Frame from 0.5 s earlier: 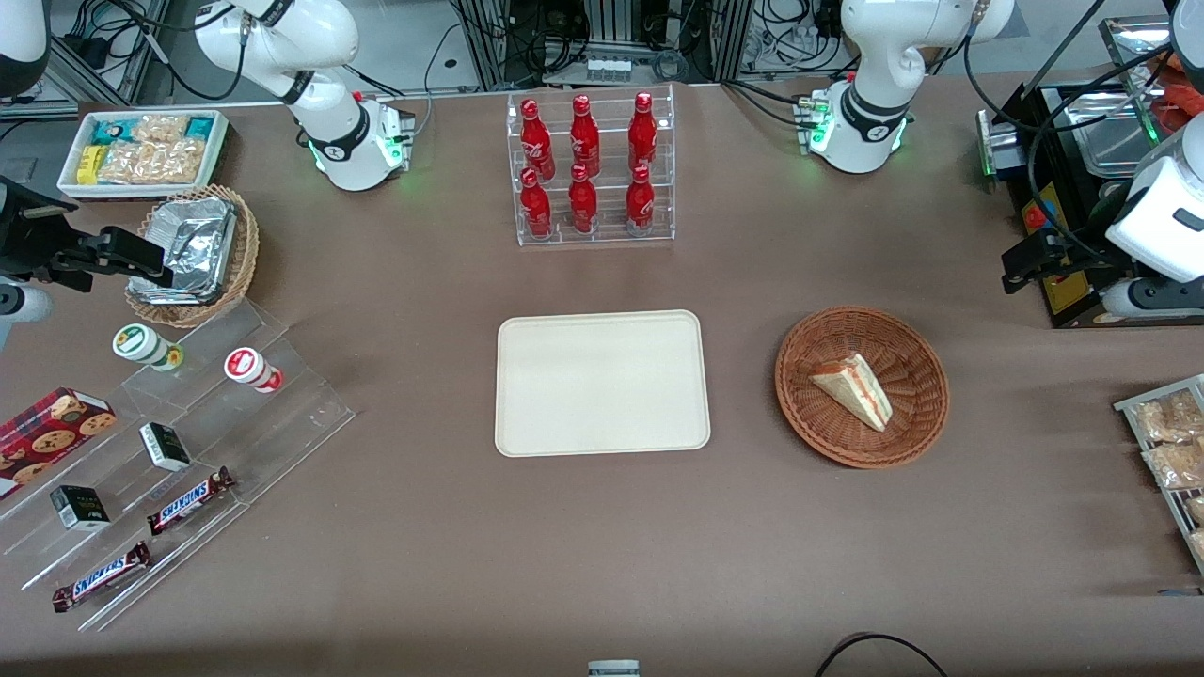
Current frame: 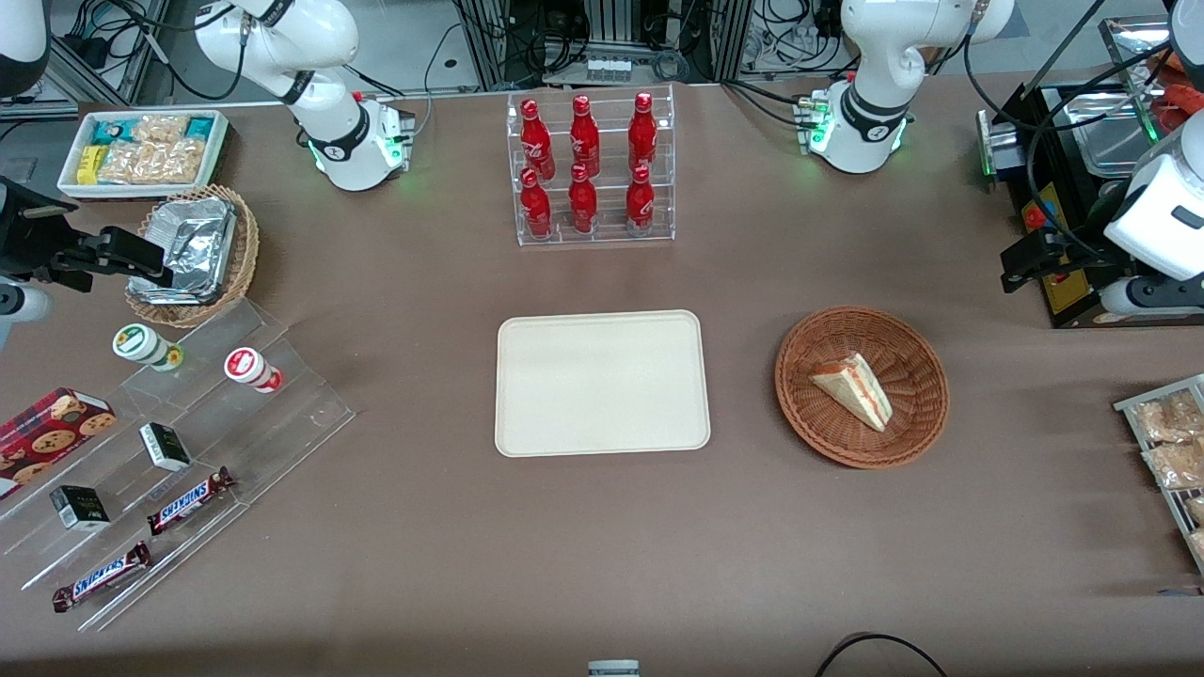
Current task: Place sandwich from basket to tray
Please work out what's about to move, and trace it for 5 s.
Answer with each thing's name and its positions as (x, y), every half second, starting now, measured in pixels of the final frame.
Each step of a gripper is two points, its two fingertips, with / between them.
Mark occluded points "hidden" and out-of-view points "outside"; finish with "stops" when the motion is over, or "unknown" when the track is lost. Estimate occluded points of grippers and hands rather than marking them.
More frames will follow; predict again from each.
triangular sandwich: (854, 389) (854, 389) (854, 389) (854, 389) (854, 389) (856, 390) (864, 394) (825, 394) (711, 389) (645, 400) (628, 396)
gripper: (1008, 285)/(1088, 282) (948, 335)/(1013, 324) (893, 362)/(933, 330) (851, 381)/(882, 345) (839, 387)/(868, 352) (841, 385)/(859, 364) (869, 376)/(877, 368) (813, 367)/(821, 361) (695, 355)/(704, 352) (627, 375)/(636, 373) (602, 361)/(610, 360)

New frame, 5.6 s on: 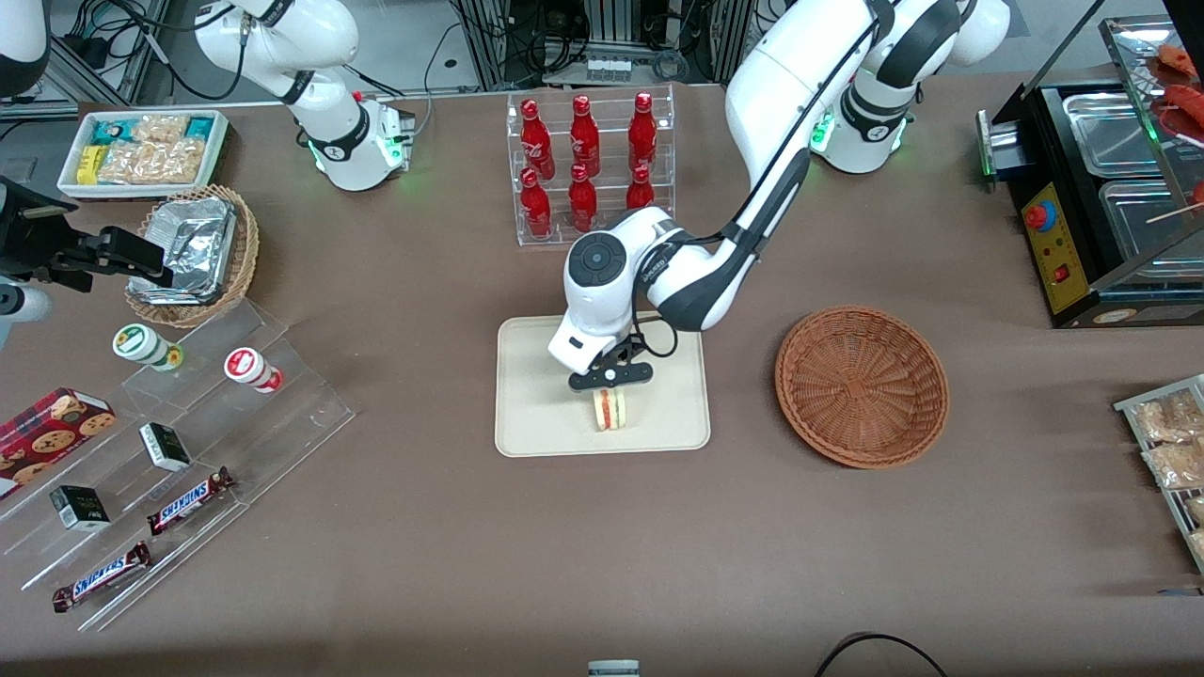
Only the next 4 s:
gripper: (602, 368)/(610, 366) (594, 361)/(607, 360) (572, 367)/(620, 360) (619, 377)/(676, 359) (742, 376)/(800, 346) (908, 311)/(978, 292) (1011, 268)/(1088, 267) (992, 264)/(1071, 266) (983, 274)/(1065, 279)

